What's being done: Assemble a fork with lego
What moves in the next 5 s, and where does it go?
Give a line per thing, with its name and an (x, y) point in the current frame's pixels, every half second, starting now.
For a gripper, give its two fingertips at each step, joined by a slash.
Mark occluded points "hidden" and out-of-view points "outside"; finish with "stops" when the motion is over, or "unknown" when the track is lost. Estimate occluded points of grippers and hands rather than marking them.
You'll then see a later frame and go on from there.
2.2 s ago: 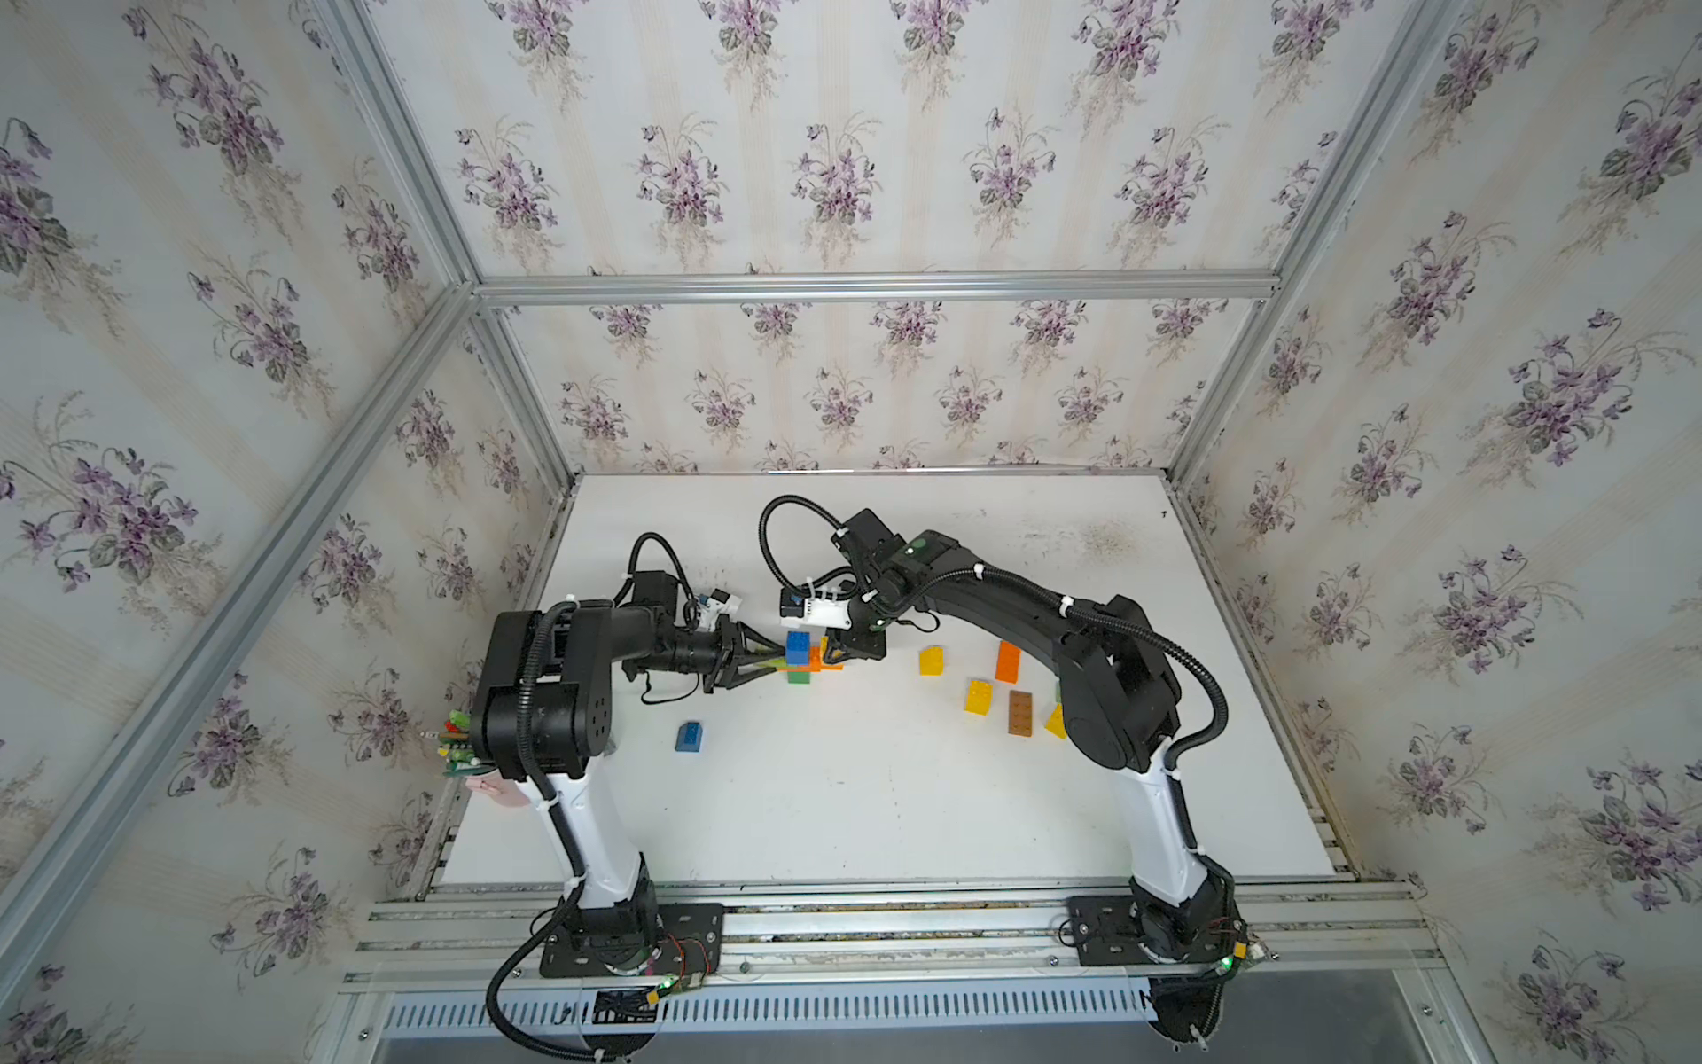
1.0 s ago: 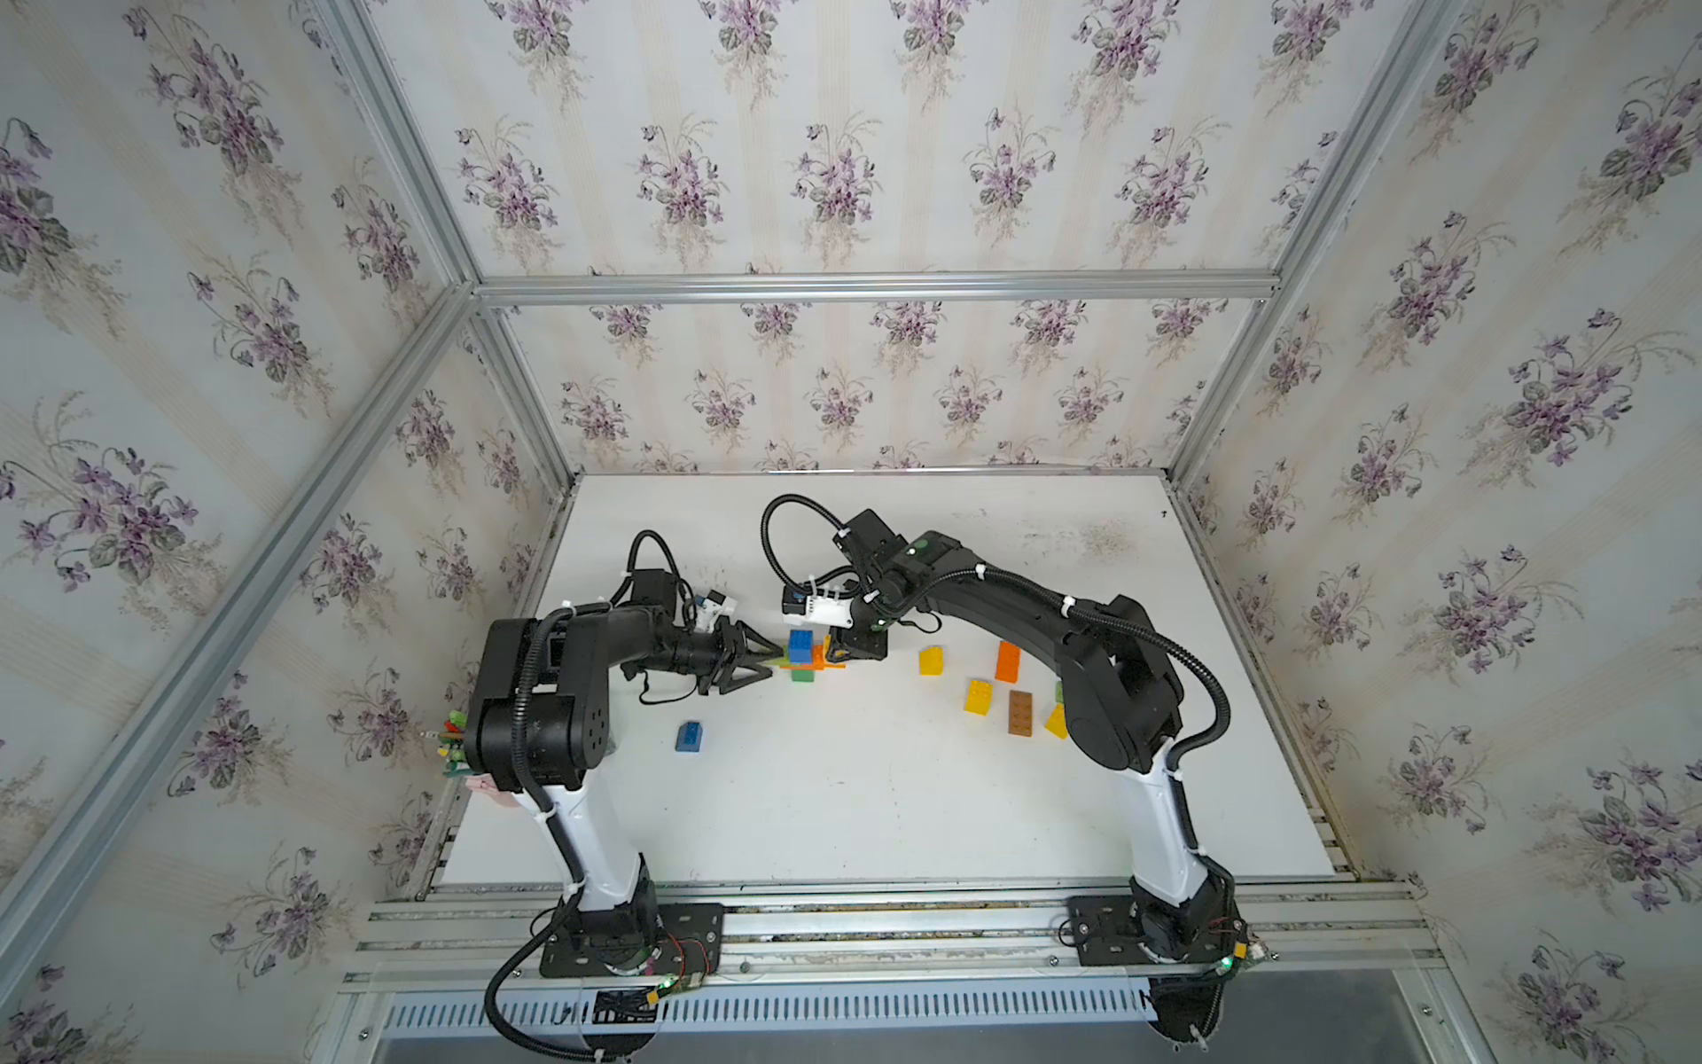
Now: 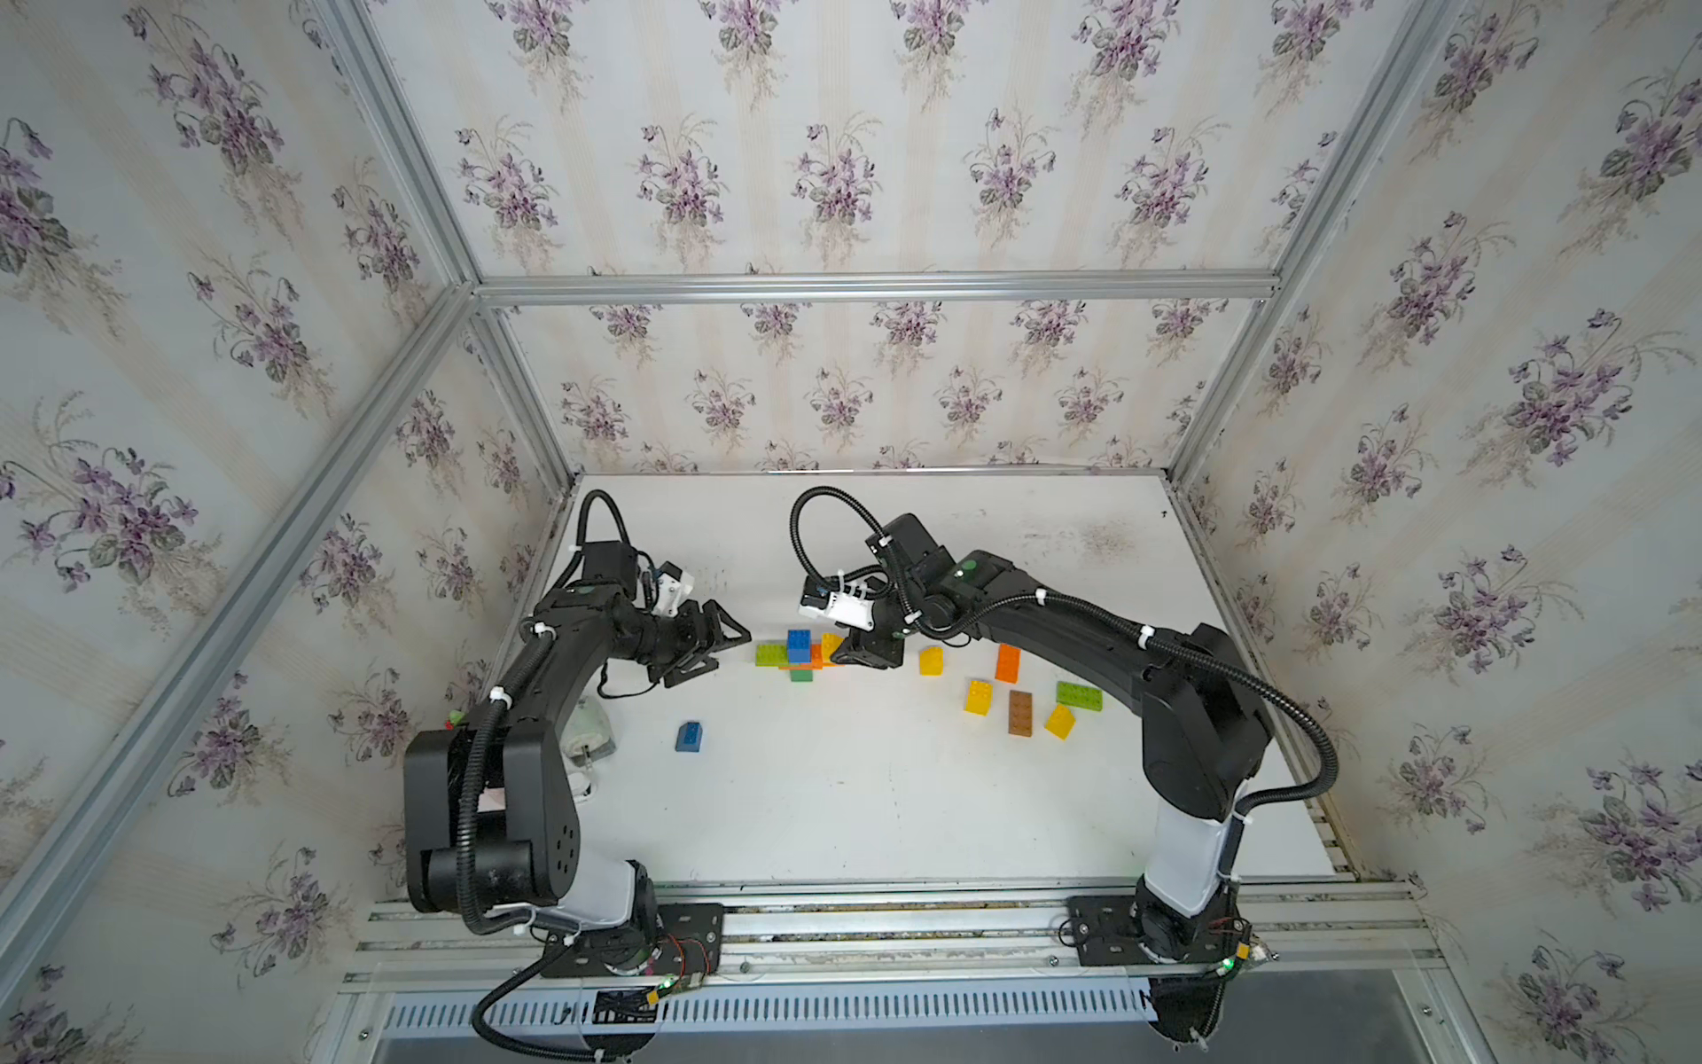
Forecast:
robot's left gripper: (717, 662)/(749, 637) (685, 647)/(737, 648) (679, 670)/(729, 698) (673, 708)/(706, 755) (675, 700)/(685, 752) (687, 704)/(690, 747) (688, 725)/(690, 758) (692, 725)/(693, 747) (692, 711)/(697, 730) (702, 659)/(708, 680) (720, 643)/(727, 667)
robot's right gripper: (835, 659)/(840, 626) (853, 676)/(865, 641) (858, 697)/(891, 645) (866, 703)/(908, 665) (875, 704)/(919, 667) (871, 700)/(917, 664) (871, 701)/(917, 668) (868, 705)/(914, 673) (869, 702)/(916, 670) (880, 674)/(933, 645) (841, 670)/(876, 663)

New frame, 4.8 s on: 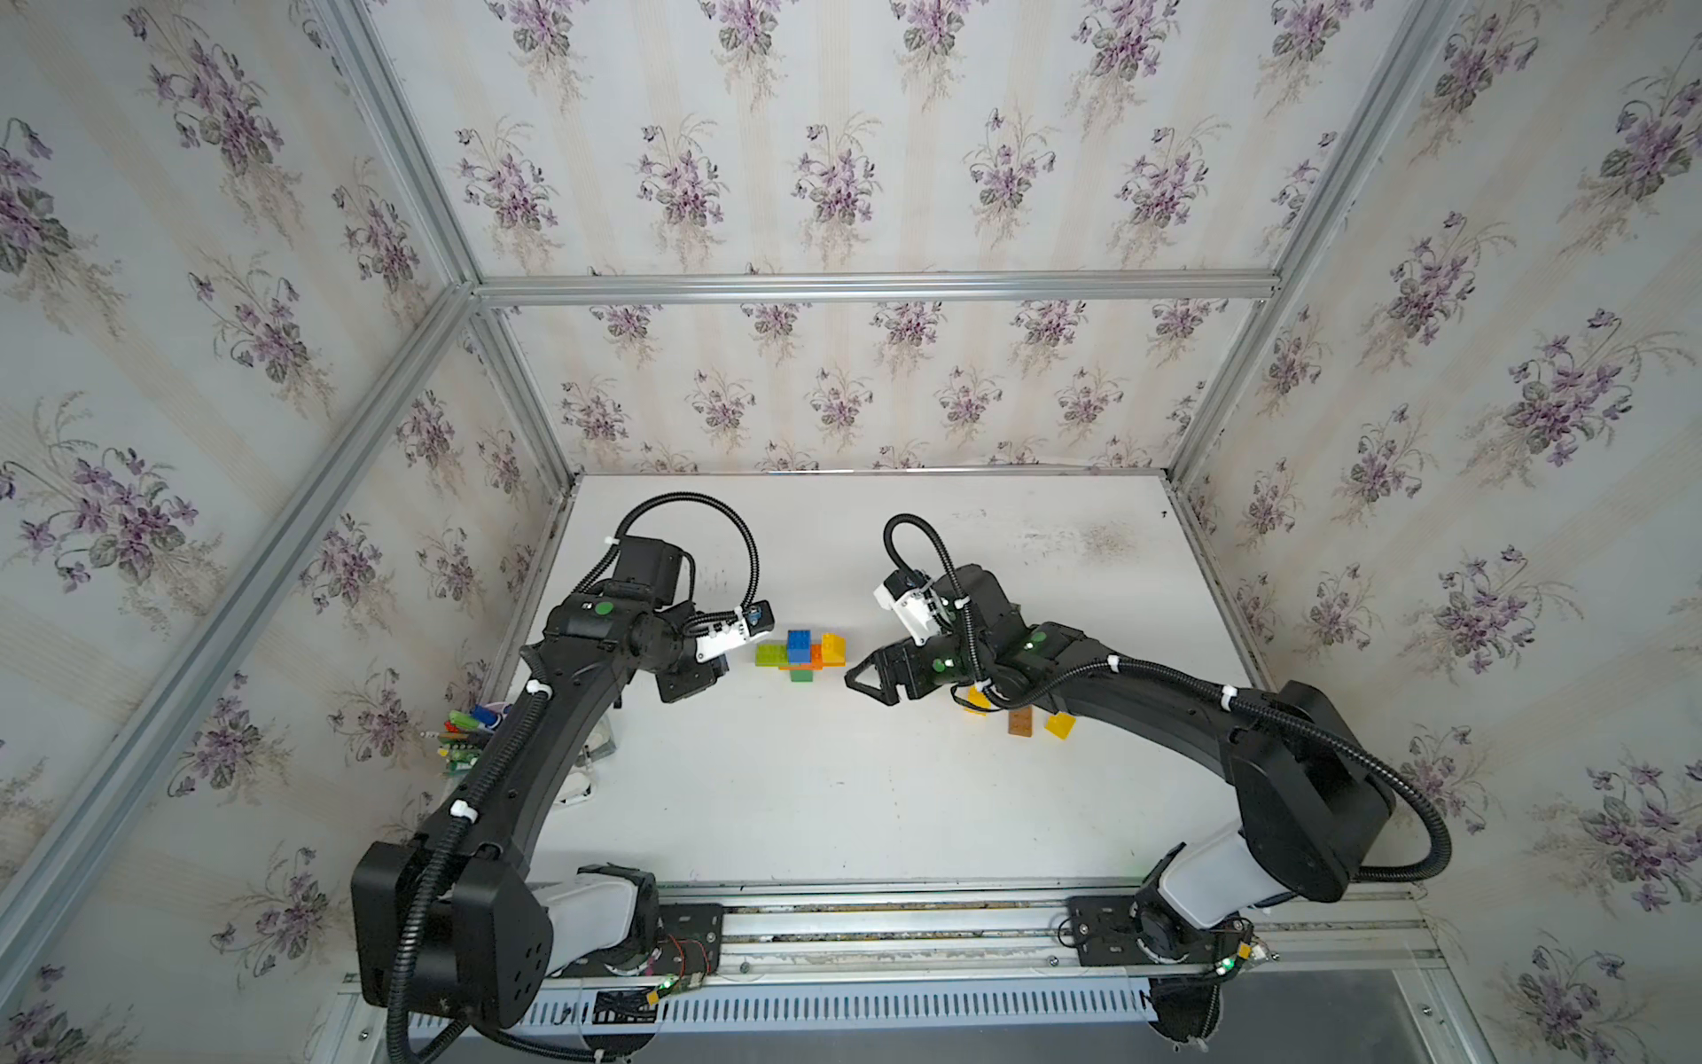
robot's left gripper: (714, 649)/(721, 674) (738, 632)/(745, 655) (751, 634)/(756, 655) (753, 638)/(758, 657) stops
robot's right gripper: (848, 679)/(885, 662) (835, 662)/(869, 669) (825, 635)/(853, 653) (825, 640)/(846, 657) (818, 638)/(837, 652) stops

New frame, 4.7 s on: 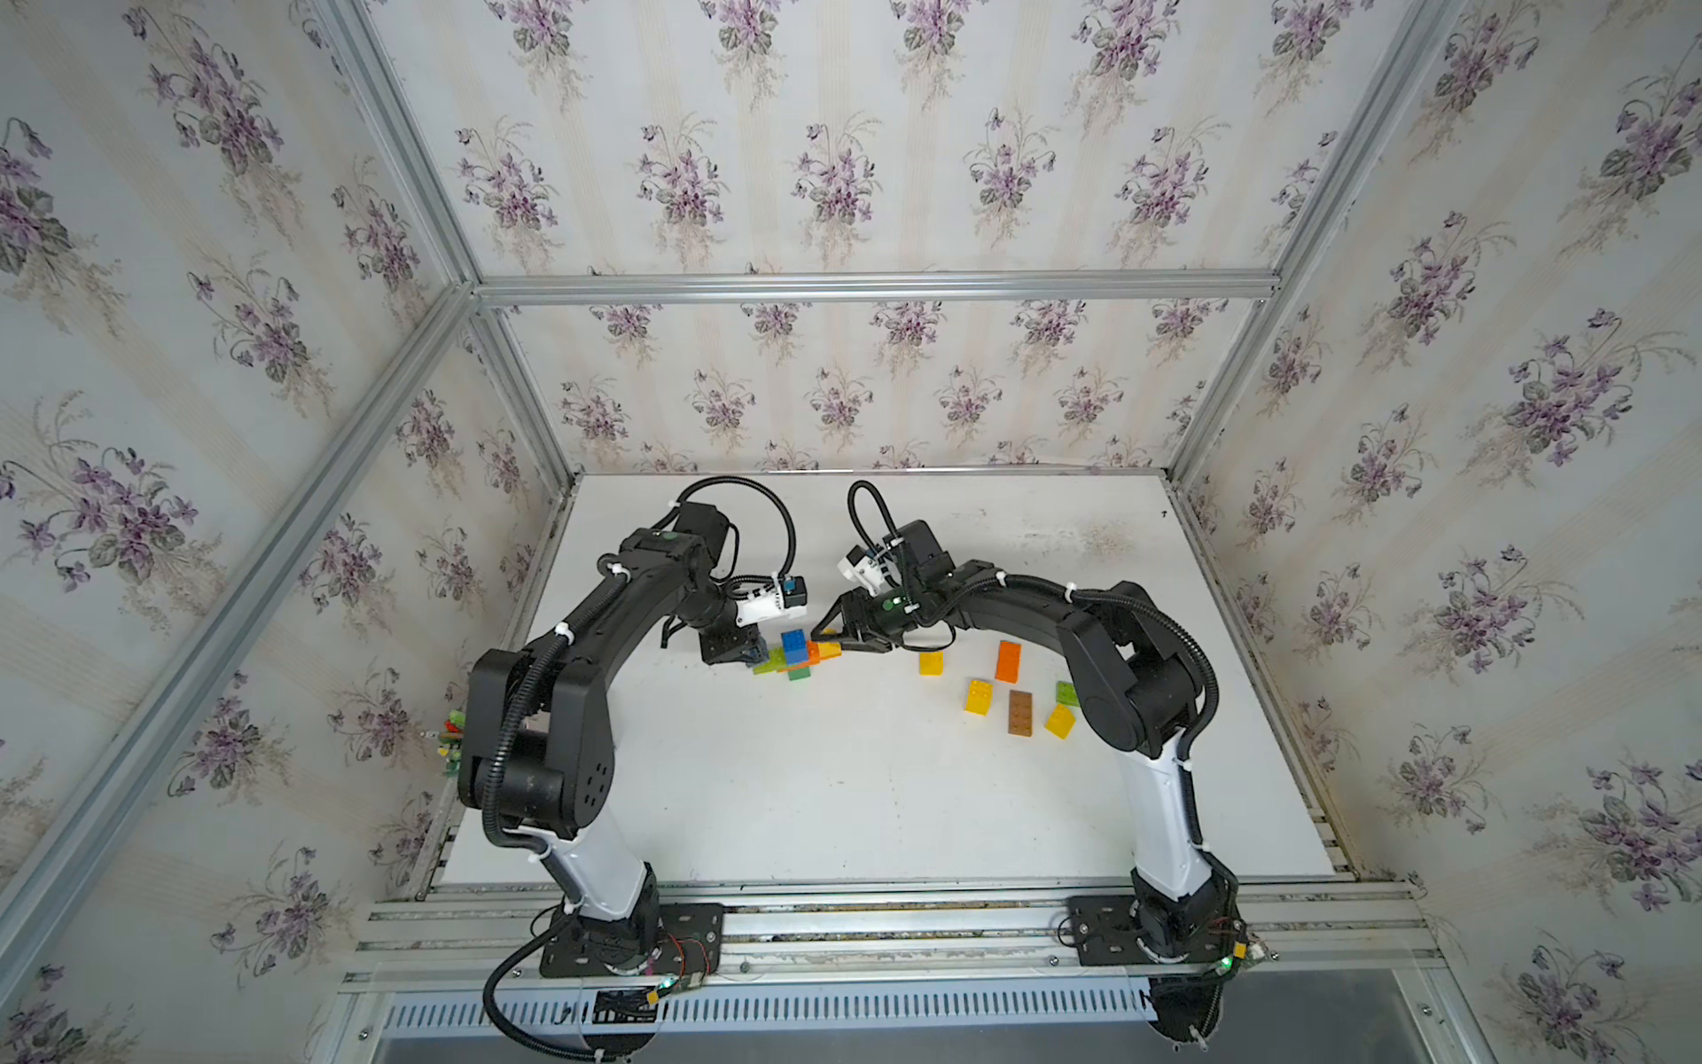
robot's left gripper: (756, 641)/(759, 660) (759, 647)/(762, 665) (764, 647)/(767, 665) (765, 650)/(769, 668) (757, 641)/(762, 666) (754, 634)/(761, 666) (751, 638)/(760, 672) (730, 629)/(745, 662) (668, 588)/(721, 615) (659, 583)/(709, 584) (658, 592)/(706, 588)
robot's right gripper: (814, 637)/(834, 645) (813, 639)/(832, 647) (811, 639)/(830, 648) (814, 643)/(831, 651) (818, 645)/(837, 654) (821, 645)/(843, 655) (828, 646)/(853, 653) (841, 642)/(867, 631) (819, 652)/(839, 616) (801, 650)/(821, 613) (796, 648)/(810, 623)

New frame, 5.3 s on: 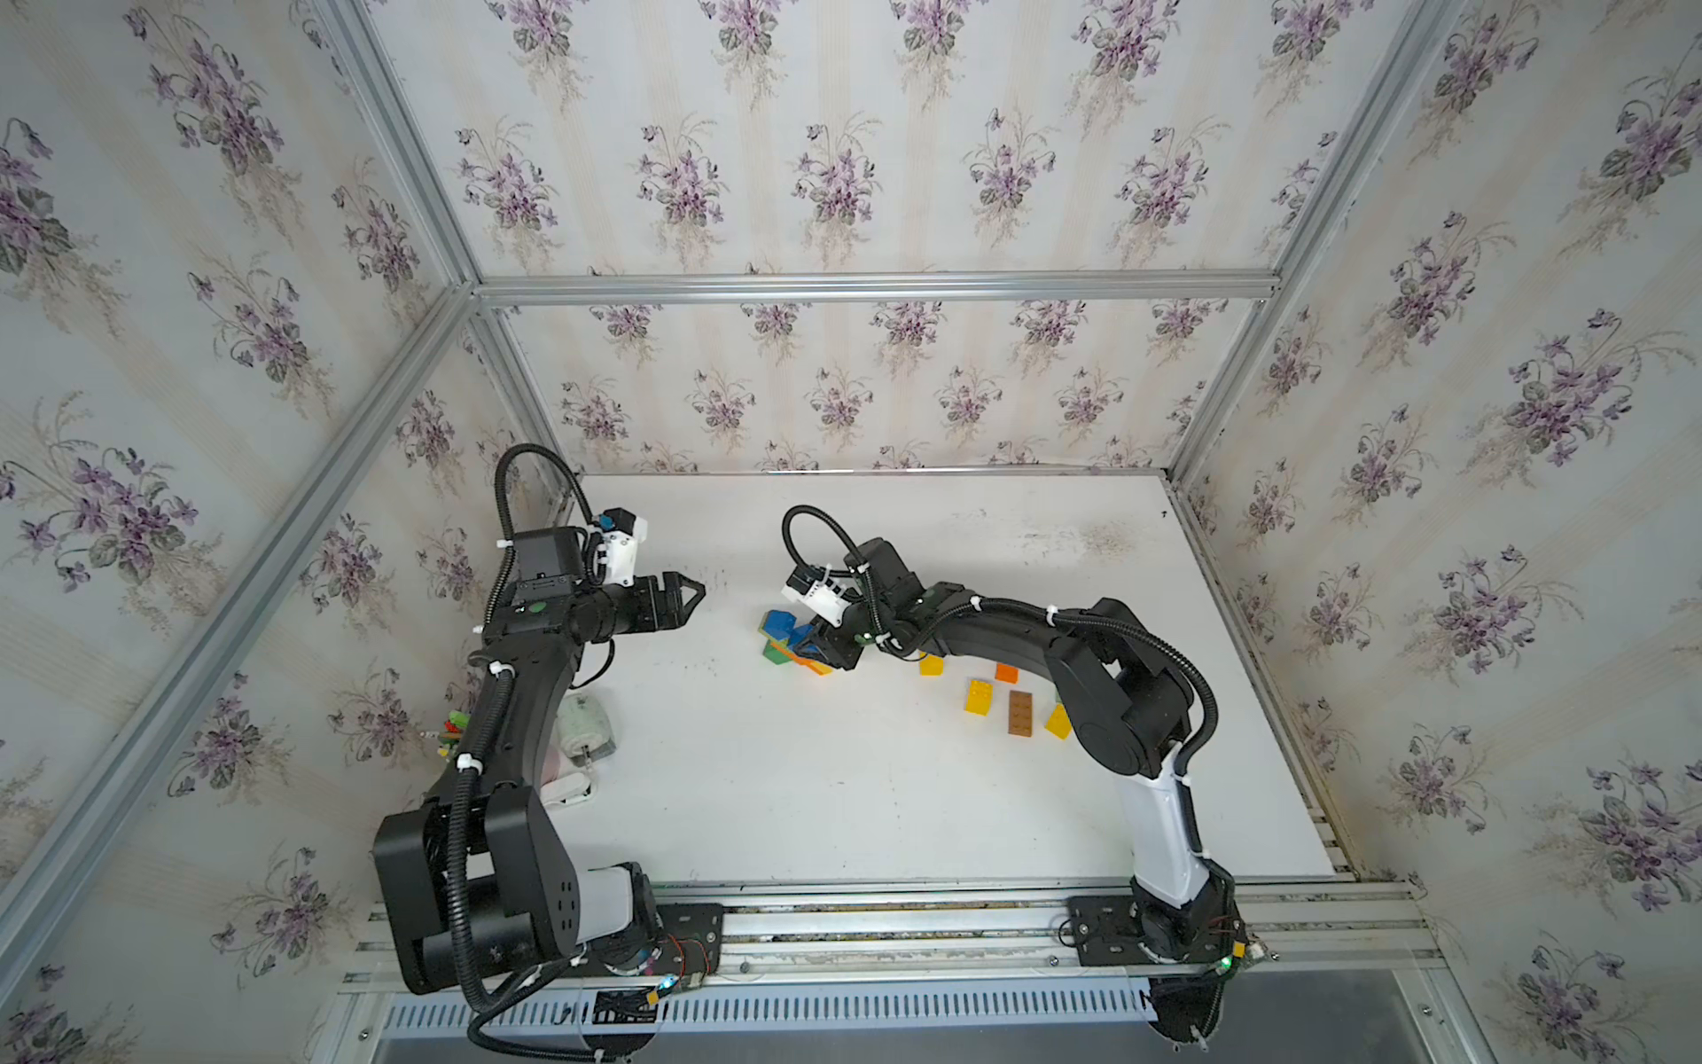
multicolored lego assembly: (800, 644) (795, 654) (795, 694) (793, 700) stops
small blue lego brick: (779, 622) (776, 625) (776, 662) (778, 668) stops
robot's left gripper: (655, 594)/(702, 589) (649, 595)/(696, 590) (655, 593)/(699, 585) (674, 604)/(712, 593) (684, 611)/(719, 598) (699, 610)/(743, 606) (710, 607)/(766, 607) (727, 611)/(792, 626) (746, 626)/(813, 640) (737, 625)/(800, 618) (754, 617)/(813, 609)
robot's right gripper: (795, 651)/(806, 632) (794, 652)/(801, 637) (797, 688)/(802, 676) (792, 706)/(797, 694) (789, 700)/(801, 682) (812, 676)/(835, 649) (851, 638)/(899, 606) (889, 627)/(941, 602) (912, 597)/(971, 585) (955, 600)/(1017, 594) (1002, 594)/(1062, 600)

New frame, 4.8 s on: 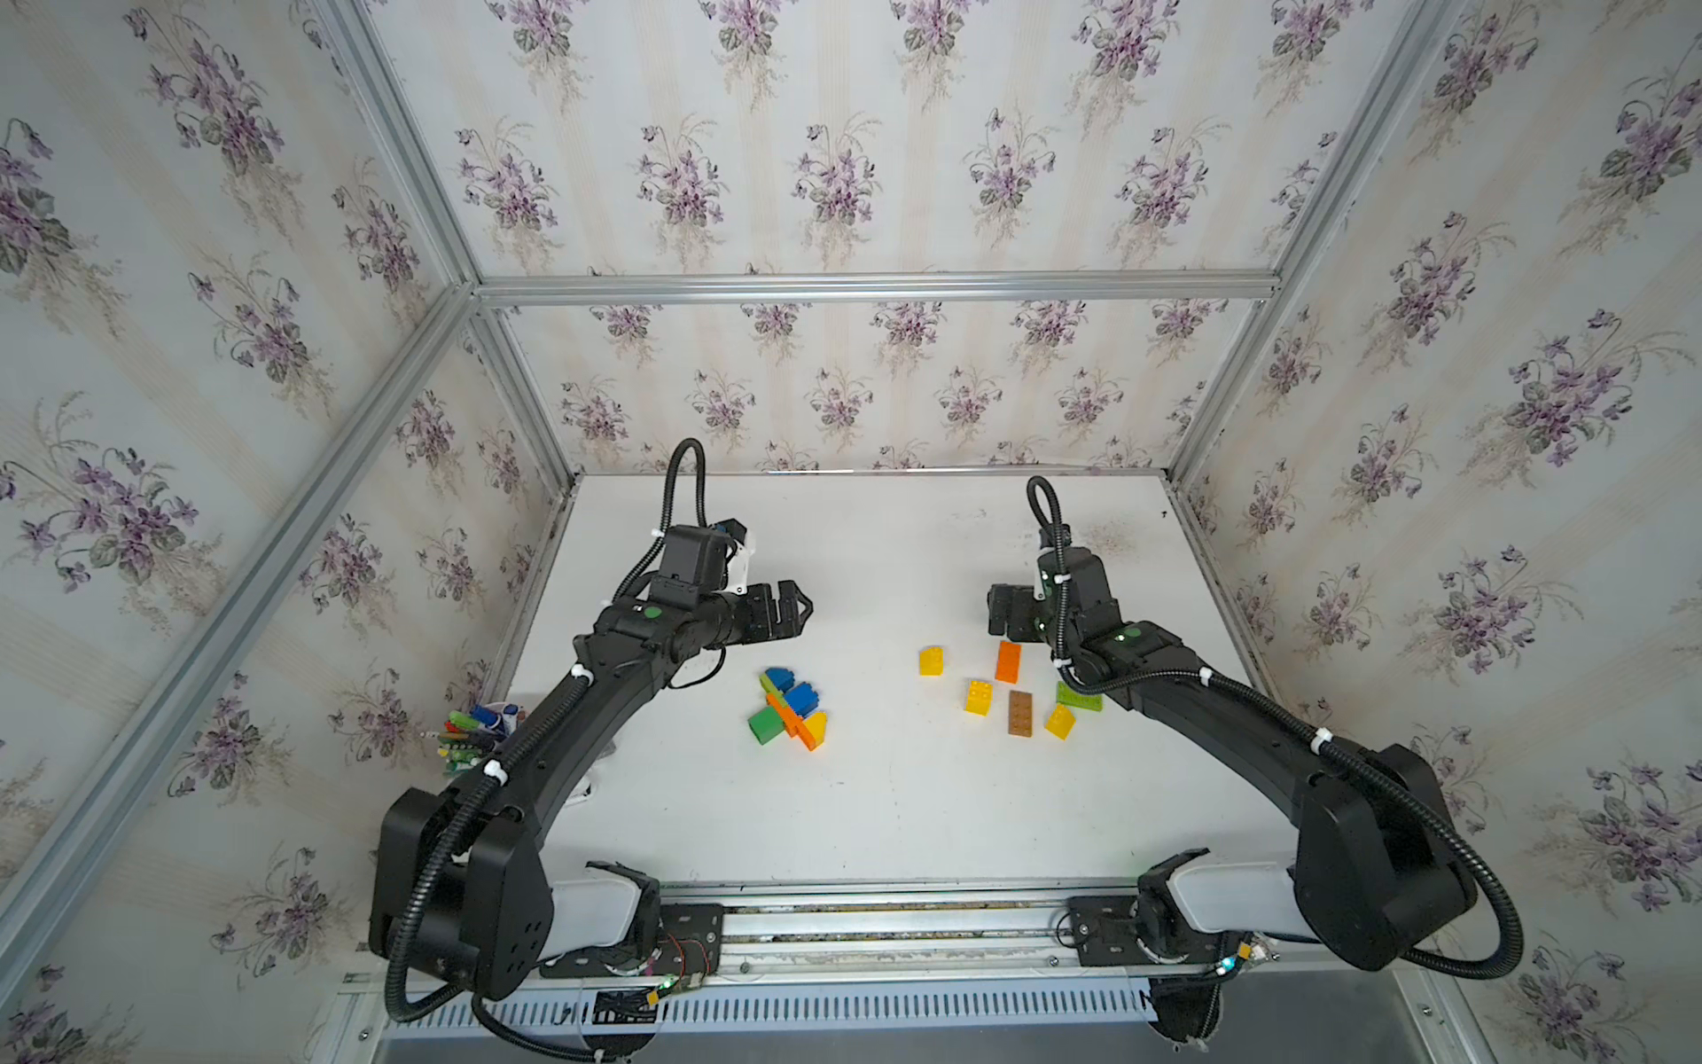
dark green square lego brick: hidden hidden hidden (1008, 614) hidden hidden hidden hidden (918, 702) stops
robot's left gripper: (750, 616)/(809, 606) (756, 624)/(815, 618) (749, 633)/(809, 629) (728, 634)/(791, 630) (708, 640)/(773, 632) (703, 653)/(768, 645) (707, 657)/(772, 647) (711, 663)/(773, 651) (748, 660)/(807, 649) (794, 661)/(852, 653) (809, 660)/(866, 652)
robot's right gripper: (992, 595)/(1055, 597) (997, 596)/(1051, 603) (991, 604)/(1035, 612) (998, 607)/(1015, 611) (969, 607)/(986, 606) (909, 660)/(925, 651) (902, 698)/(917, 688) (896, 695)/(924, 678) (960, 661)/(992, 656) (996, 662)/(1029, 661) (996, 660)/(1020, 660)

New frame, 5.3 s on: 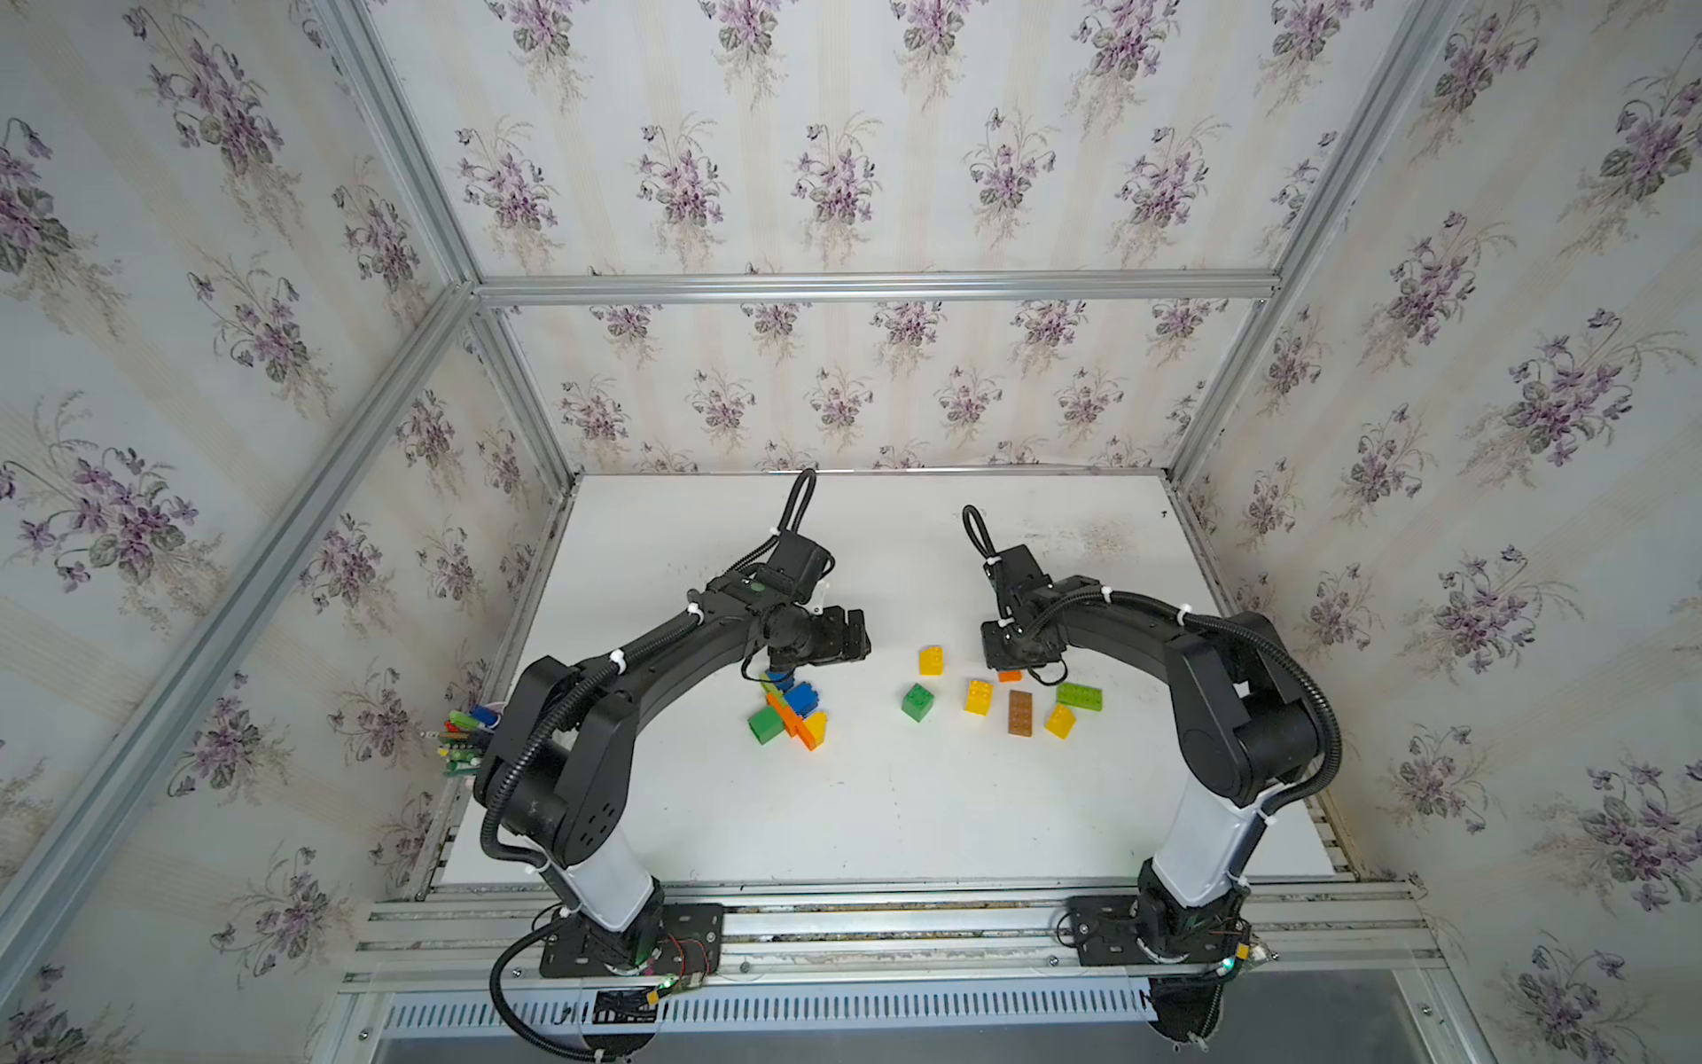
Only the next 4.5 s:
orange rectangular lego brick: (1008, 662) (970, 653) (929, 684) (922, 692) (919, 694) (916, 694) (914, 697) (909, 701) stops
robot's left gripper: (812, 657)/(869, 648) (805, 660)/(862, 649) (780, 665)/(837, 654) (772, 668)/(828, 655) (771, 671)/(828, 657) (768, 674)/(824, 660) stops
robot's right gripper: (998, 657)/(1014, 656) (961, 643)/(974, 636) (921, 694)/(931, 683) (917, 694)/(927, 682) (914, 697)/(924, 685) (911, 699)/(921, 686) (913, 707)/(921, 692) (899, 710)/(902, 694) (889, 714)/(896, 685) (898, 692)/(932, 637)

